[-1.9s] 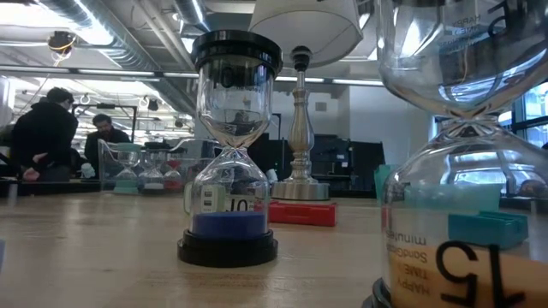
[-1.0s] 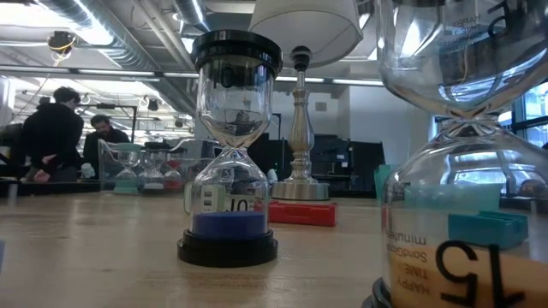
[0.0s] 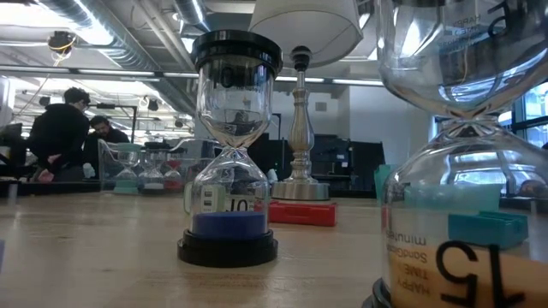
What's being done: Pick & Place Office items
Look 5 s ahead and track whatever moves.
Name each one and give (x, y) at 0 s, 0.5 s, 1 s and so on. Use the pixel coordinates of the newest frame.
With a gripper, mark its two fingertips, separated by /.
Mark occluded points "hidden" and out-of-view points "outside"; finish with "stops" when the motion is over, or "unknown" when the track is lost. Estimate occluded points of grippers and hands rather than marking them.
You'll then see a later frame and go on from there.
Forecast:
robot's left gripper: outside outside (244, 23)/(258, 25) (244, 23)/(257, 25) (241, 27)/(253, 31) (201, 82)/(179, 78) (189, 128)/(168, 135) (140, 114)/(115, 121) (100, 106)/(97, 121) (108, 97)/(110, 113) (104, 95)/(105, 110)
robot's right gripper: outside (349, 70)/(349, 71) (395, 137)/(399, 133) (410, 171)/(414, 167) (401, 168)/(410, 162) (364, 123)/(374, 123) (350, 101)/(354, 105) (290, 72)/(289, 85) (250, 117)/(246, 122) (209, 149)/(203, 147) (189, 207)/(193, 192)

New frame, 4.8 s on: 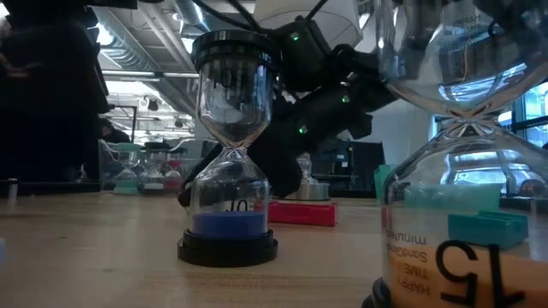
red rectangular case: (297, 213) (312, 213) stops
teal plastic bin: (438, 187) (438, 187) (438, 187) (438, 187) (438, 187) (438, 187) (438, 187) (435, 187) (430, 187) (425, 187) (420, 187)
pale green USB charger: hidden hidden hidden (291, 108) (361, 131) (402, 145) hidden hidden hidden hidden hidden
robot's left gripper: (107, 96)/(109, 112) (99, 94)/(101, 108) (99, 94)/(101, 108) (99, 94)/(101, 108) (110, 87)/(114, 101) (118, 83)/(123, 97) (121, 81)/(126, 95) (121, 81)/(126, 95) (121, 81)/(126, 95) outside outside
robot's right gripper: (183, 196)/(186, 184) (192, 209)/(196, 198) (200, 174)/(205, 170) (283, 117)/(281, 120) (371, 139)/(378, 139) (394, 154)/(413, 155) (400, 170)/(422, 168) (392, 179)/(415, 177) (388, 179)/(414, 176) (370, 176)/(395, 177) (348, 157)/(367, 159)

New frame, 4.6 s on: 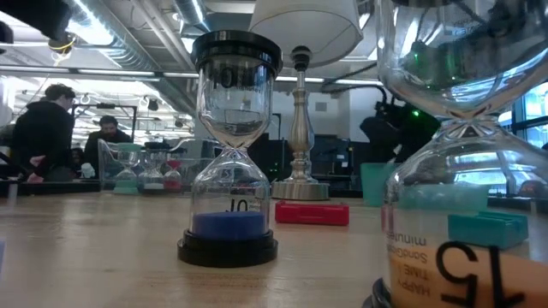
red charger block: hidden hidden hidden hidden hidden hidden hidden (270, 52) (286, 12) hidden hidden
robot's left gripper: outside outside outside outside outside outside (186, 113)/(192, 123) (264, 58)/(276, 70) (279, 2)/outside outside outside
robot's right gripper: (363, 172)/(386, 175) (347, 154)/(365, 155) (332, 132)/(349, 136) (330, 130)/(346, 134) (331, 130)/(346, 134) (330, 129)/(346, 135) (303, 84)/(315, 109) (299, 52)/(302, 81) (316, 35)/(300, 48) outside outside

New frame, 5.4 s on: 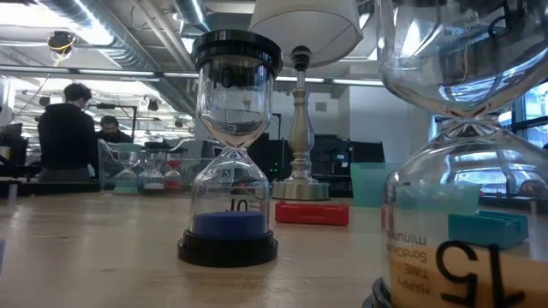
red charger block: hidden hidden hidden (317, 38) (380, 121) hidden hidden hidden hidden hidden hidden
robot's left gripper: outside outside outside outside (214, 43)/(236, 34) (214, 44)/(235, 35) (214, 46)/(234, 36) (213, 46)/(234, 37) (213, 46)/(233, 37) (213, 46)/(233, 37) (213, 62)/(222, 55)
robot's right gripper: outside outside outside (302, 20)/(303, 31) (363, 126)/(372, 126) (396, 157)/(409, 155) (401, 178)/(414, 172) (399, 174)/(412, 166) (399, 176)/(411, 168) (396, 177)/(411, 169) (389, 161)/(404, 154)

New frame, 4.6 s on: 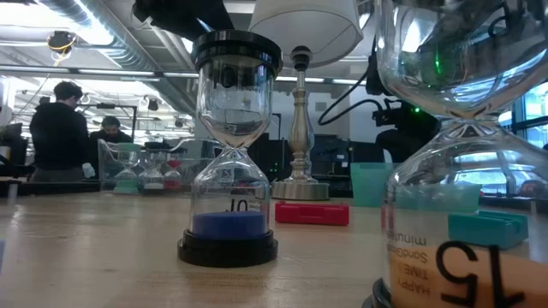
blue sand hourglass: (232, 149) (232, 149) (232, 149) (232, 149) (233, 148) (235, 148) (237, 147) (234, 127) (220, 79) (198, 70) (195, 98)
robot's left gripper: (213, 46)/(233, 37) (208, 74)/(210, 68) (171, 115)/(148, 109) (203, 132)/(179, 111) (220, 124)/(183, 86) (261, 126)/(217, 76) (285, 125)/(240, 77) (290, 105)/(259, 74) (238, 64)/(244, 55) (197, 64)/(209, 65) (197, 87)/(207, 92)
robot's right gripper: (395, 177)/(411, 168) (386, 153)/(401, 148) (379, 124)/(388, 128) (375, 118)/(383, 124) (375, 118)/(383, 124) (374, 118)/(382, 124) stops

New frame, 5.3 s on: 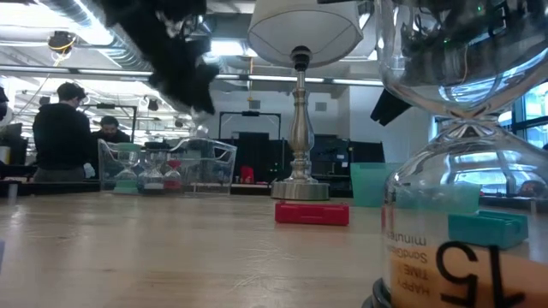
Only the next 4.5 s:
blue sand hourglass: (200, 122) (197, 141) (196, 155) (197, 162) (197, 169) stops
orange sand hourglass: (469, 141) (469, 141) (469, 141) (469, 141) (469, 141) (469, 141) (469, 141) (469, 141) (469, 141) (480, 139)
robot's left gripper: (202, 109)/(213, 112) (193, 134)/(207, 132) (198, 149)/(213, 149) (198, 151)/(213, 150) (196, 151)/(214, 150) (215, 119)/(231, 114) (238, 89)/(240, 71) (224, 68)/(223, 45) (220, 66)/(220, 43) (218, 69)/(221, 41)
robot's right gripper: (371, 116)/(379, 121) (366, 112)/(375, 118) (364, 111)/(373, 117) (364, 111)/(373, 116) (364, 111)/(373, 116) (364, 111)/(373, 116) (355, 80)/(355, 92) outside/(368, 21) outside/(338, 20) outside

